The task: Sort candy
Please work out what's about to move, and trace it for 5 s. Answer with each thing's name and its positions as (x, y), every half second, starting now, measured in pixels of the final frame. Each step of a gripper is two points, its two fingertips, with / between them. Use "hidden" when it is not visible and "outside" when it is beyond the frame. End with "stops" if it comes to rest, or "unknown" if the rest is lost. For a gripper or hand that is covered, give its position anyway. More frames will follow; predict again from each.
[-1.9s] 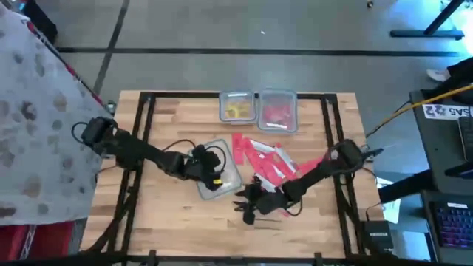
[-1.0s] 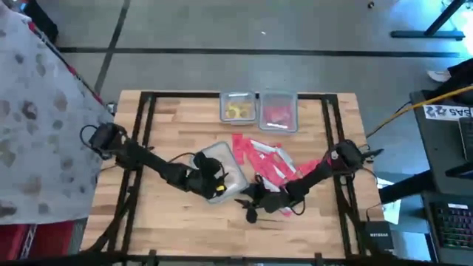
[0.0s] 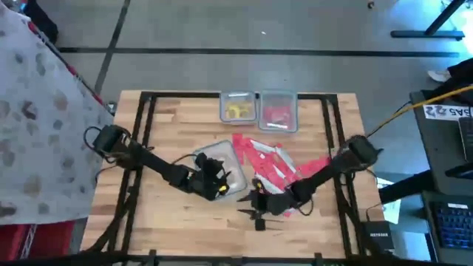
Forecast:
clear plastic container: (220, 171) (220, 178) (221, 183) (221, 184) (220, 185) (219, 185) (221, 185) (225, 185) stops
clear lid with blue seal: (220, 171) (220, 177) (221, 182) (221, 183) (220, 184) (219, 185) (221, 185) (225, 185) stops
robot's left gripper: (221, 167)/(227, 176) (226, 169)/(231, 181) (220, 172)/(224, 182) (221, 173)/(225, 183) (221, 173)/(225, 183) (219, 173)/(224, 183) (222, 173)/(227, 184) (227, 174)/(231, 185) (228, 175)/(231, 185) (230, 175)/(234, 186) (225, 174)/(230, 184)
robot's right gripper: (236, 209)/(236, 202) (249, 180)/(251, 176) (232, 209)/(233, 204) (245, 197)/(246, 192) (254, 167)/(257, 163) (247, 195)/(247, 190) (248, 204)/(248, 199) (244, 198)/(245, 193) (243, 209)/(243, 204) (252, 188)/(254, 183) (255, 181)/(258, 178)

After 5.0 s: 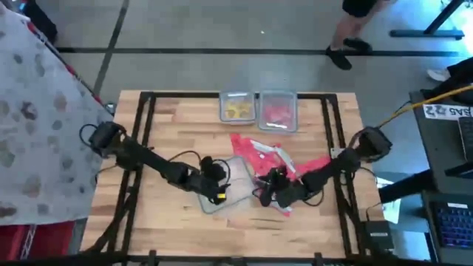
clear plastic container: (226, 185) (221, 184) (221, 179) (221, 179) (221, 179) (222, 179) (225, 181) (229, 182) (228, 191) (231, 184) (234, 180)
clear lid with blue seal: (226, 185) (221, 183) (221, 178) (221, 178) (221, 178) (222, 179) (225, 179) (229, 180) (228, 190) (231, 183) (234, 178)
robot's left gripper: (225, 174)/(230, 184) (229, 175)/(233, 186) (229, 175)/(233, 186) (229, 176)/(232, 187) (229, 177)/(232, 188) (230, 178)/(233, 189) (231, 179)/(234, 190) (238, 184)/(239, 196) (238, 189)/(238, 202) (231, 179)/(233, 190) (232, 179)/(234, 191)
robot's right gripper: (255, 181)/(258, 178) (243, 201)/(244, 197) (237, 227)/(236, 221) (252, 209)/(252, 204) (248, 192)/(248, 187) (244, 196)/(244, 192) (245, 221)/(243, 215) (248, 198)/(250, 192) (261, 184)/(264, 180) (248, 203)/(249, 198) (228, 210)/(228, 204)

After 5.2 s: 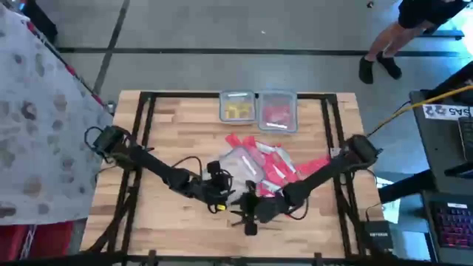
clear plastic container: (235, 178) (236, 181) (236, 183) (235, 184) (232, 185) (228, 190) (224, 197) (226, 195) (231, 187) (230, 186) (227, 185)
clear lid with blue seal: (235, 177) (236, 180) (236, 183) (235, 183) (232, 184) (228, 190) (224, 198) (226, 195) (231, 187) (230, 186) (227, 185)
robot's left gripper: (232, 180)/(234, 192) (241, 184)/(242, 197) (243, 180)/(244, 192) (241, 181)/(242, 193) (240, 183)/(241, 194) (239, 183)/(240, 194) (239, 186)/(239, 197) (238, 187)/(238, 199) (238, 183)/(239, 194) (237, 182)/(236, 195) (230, 179)/(231, 191)
robot's right gripper: (230, 212)/(230, 206) (260, 204)/(261, 198) (258, 197)/(261, 188) (255, 196)/(257, 187) (255, 195)/(256, 185) (253, 193)/(254, 183) (248, 206)/(247, 196) (253, 216)/(251, 207) (255, 222)/(253, 212) (246, 230)/(243, 221) (241, 224)/(236, 219)

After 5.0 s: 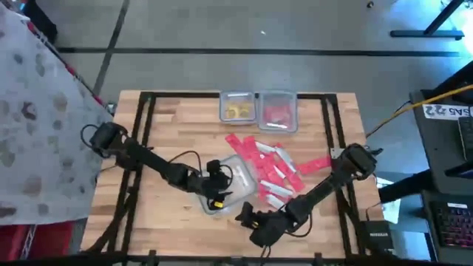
clear plastic container: (227, 185) (227, 185) (227, 185) (227, 184) (220, 185) (221, 182) (222, 179) (217, 161) (212, 166) stops
clear lid with blue seal: (227, 185) (227, 185) (227, 185) (227, 184) (220, 185) (221, 181) (222, 177) (217, 158) (212, 163) (214, 162) (224, 149)
robot's left gripper: (230, 179)/(231, 191) (230, 180)/(231, 191) (230, 180)/(231, 191) (229, 180)/(230, 192) (230, 177)/(231, 190) (226, 180)/(228, 194) (215, 189)/(216, 204) (205, 198)/(207, 212) (212, 185)/(216, 193) (213, 186)/(213, 186) (210, 186)/(210, 186)
robot's right gripper: (241, 224)/(236, 219) (241, 218)/(234, 210) (238, 199)/(235, 194) (238, 198)/(237, 197) (233, 201)/(233, 201) (233, 199)/(233, 199) (237, 193)/(237, 193) (228, 175)/(228, 175) (225, 178)/(225, 178) (225, 184)/(225, 184) (231, 172)/(231, 172)

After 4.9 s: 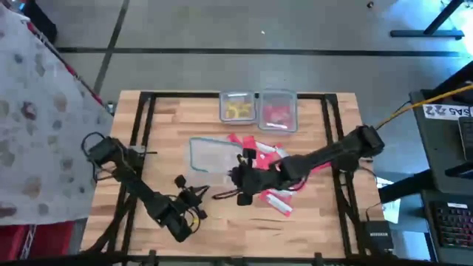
clear lid with blue seal: (218, 156) (249, 120) (277, 107) (280, 110) stops
pink candy bar: (262, 168) (262, 168) (262, 168) (262, 168) (262, 168) (262, 168) (262, 168) (261, 168) (245, 167) (220, 167) (211, 169)
robot's left gripper: (210, 185)/(210, 185) (211, 195)/(211, 195) (216, 195)/(216, 195) (217, 201)/(217, 201) (213, 196)/(213, 196) (200, 188)/(200, 188) (201, 186)/(201, 186) (200, 190)/(200, 190) (174, 172)/(174, 172) stops
robot's right gripper: (229, 176)/(229, 176) (253, 144)/(253, 144) (280, 121)/(281, 121) (277, 129)/(277, 127) (272, 146)/(275, 135) (271, 187)/(276, 177) (267, 176)/(273, 168) (272, 172)/(272, 172) (243, 173)/(243, 172) (219, 163)/(219, 162) (211, 169)/(210, 167)

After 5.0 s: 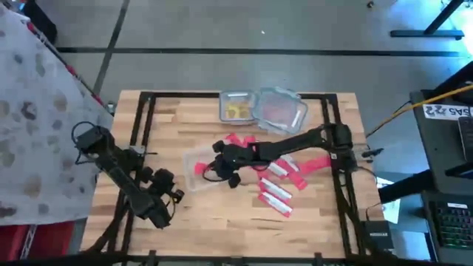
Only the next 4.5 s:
robot's right gripper: (211, 169)/(210, 167) (214, 167)/(211, 157) (243, 161)/(247, 152) (250, 158)/(255, 153) (252, 161)/(254, 158) (257, 168)/(257, 168) (255, 168)/(256, 165) (256, 169)/(259, 165) (262, 172)/(262, 172) (253, 165)/(253, 165)

